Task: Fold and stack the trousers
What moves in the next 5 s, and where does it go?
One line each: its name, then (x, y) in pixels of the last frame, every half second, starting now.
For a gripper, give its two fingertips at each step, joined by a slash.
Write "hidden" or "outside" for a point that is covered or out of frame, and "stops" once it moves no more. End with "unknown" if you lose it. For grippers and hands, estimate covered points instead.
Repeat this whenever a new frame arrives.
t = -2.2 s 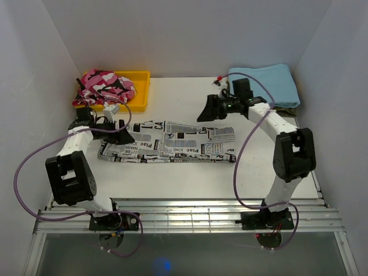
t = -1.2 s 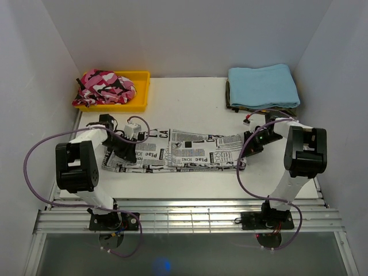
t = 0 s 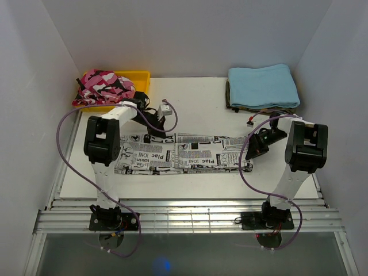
newspaper-print trousers: (179, 154) (179, 158) (179, 156) (179, 152) (178, 151) (184, 151) (194, 151) (188, 149) (183, 148) (178, 148) (172, 148)
robot's left gripper: (167, 137)/(167, 137) (166, 156)/(166, 156) (168, 145)/(168, 149) (159, 129)/(165, 140) (157, 114)/(162, 121) (154, 140)/(162, 146) (118, 138)/(129, 138) (128, 149)/(135, 146) (137, 151)/(137, 151) (139, 151)/(139, 151) (140, 151)/(140, 151)
robot's right gripper: (246, 159)/(246, 159) (246, 159)/(246, 159) (247, 159)/(247, 159) (247, 160)/(247, 160) (248, 160)/(248, 160) (257, 155)/(257, 155) (264, 146)/(264, 146) (242, 131)/(242, 131) (202, 134)/(202, 134) (168, 140)/(168, 140) (152, 144)/(152, 144)

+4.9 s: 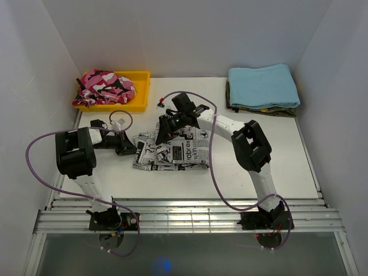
robot's left gripper: (140, 151)/(140, 151) (140, 151)/(140, 151) (140, 152)/(140, 152) (138, 153)/(141, 150) (114, 149)/(125, 142) (138, 132)/(143, 132) (137, 145)/(142, 139) (136, 144)/(138, 144) (134, 160)/(136, 161) (131, 107)/(141, 122) (177, 157)/(178, 169)
robot's right gripper: (156, 144)/(156, 144) (146, 147)/(146, 147) (141, 147)/(141, 147) (135, 149)/(139, 150) (144, 122)/(150, 122) (189, 133)/(191, 132) (188, 153)/(191, 153) (188, 149)/(190, 148) (189, 164)/(192, 164) (202, 134)/(211, 124) (213, 158)/(223, 161)

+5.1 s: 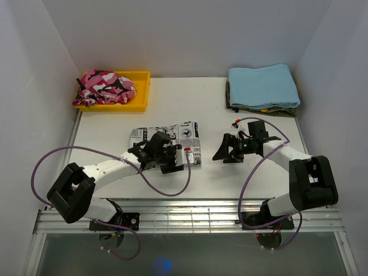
newspaper-print trousers: (166, 146) (166, 147) (167, 146) (168, 144) (168, 143) (171, 139) (176, 131) (184, 121) (198, 106) (205, 96) (205, 95)
robot's left gripper: (177, 157)/(178, 169) (183, 158)/(183, 168) (175, 163)/(175, 170) (182, 160)/(182, 160) (182, 160)/(182, 160) (183, 158)/(183, 158) (182, 153)/(185, 162) (166, 136)/(173, 146) (162, 136)/(171, 145) (177, 122)/(188, 119) (185, 116)/(193, 108)
robot's right gripper: (213, 158)/(223, 161) (209, 154)/(217, 162) (208, 152)/(216, 159) (204, 150)/(210, 159) (196, 150)/(203, 157) (188, 147)/(193, 156) (189, 149)/(190, 150) (208, 123)/(210, 123) (221, 98)/(224, 97) (221, 97)/(223, 96) (219, 95)/(222, 93)

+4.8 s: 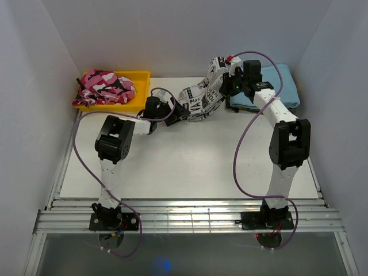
newspaper-print trousers: (205, 94) (206, 97) (213, 86) (220, 76) (238, 71) (249, 82) (265, 85) (269, 86) (270, 86) stops
robot's left gripper: (181, 119)/(190, 113) (189, 115)/(197, 107) (196, 110)/(197, 110) (206, 93)/(207, 93) (231, 87)/(232, 87) (225, 100)/(234, 102) (199, 101)/(209, 102) (187, 107)/(197, 106) (179, 116)/(191, 117) (163, 130)/(174, 130) (161, 125)/(173, 126)
robot's right gripper: (220, 91)/(223, 90) (220, 95)/(223, 94) (221, 90)/(224, 88) (238, 71)/(241, 69) (266, 61)/(269, 60) (274, 80)/(277, 80) (292, 89)/(296, 90) (285, 96)/(299, 102) (292, 94)/(308, 97) (295, 88)/(298, 87) (260, 84)/(274, 78)

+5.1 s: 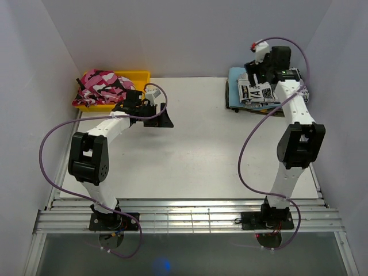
robot's left gripper: (161, 126)/(173, 126) (158, 127)/(170, 127) (156, 129)/(169, 128) (156, 130)/(168, 129) (156, 133)/(168, 132) stops
robot's right gripper: (250, 80)/(264, 73) (232, 99)/(244, 90) (237, 96)/(248, 86) (240, 94)/(252, 84) (240, 97)/(252, 87) (235, 94)/(247, 84) (242, 96)/(254, 86) (241, 98)/(253, 87) (239, 100)/(250, 89) (244, 102)/(256, 91) (245, 102)/(255, 93)

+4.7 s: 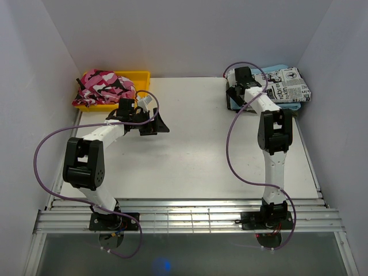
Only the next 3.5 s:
newspaper-print trousers: (276, 86) (276, 86) (276, 85) (277, 84) (272, 83) (269, 84) (267, 85) (266, 85)
robot's left gripper: (157, 133)/(169, 130) (158, 133)/(169, 130) (158, 133)/(169, 130) (159, 133)/(169, 130) (159, 133)/(169, 130) (158, 133)/(169, 130) (149, 115)/(161, 114) (137, 133)/(151, 135)
robot's right gripper: (244, 102)/(256, 91) (246, 101)/(254, 94) (252, 93)/(254, 92) (255, 83)/(257, 81) (249, 78)/(251, 76) (235, 98)/(247, 88) (242, 73)/(259, 63) (256, 141)/(271, 138)

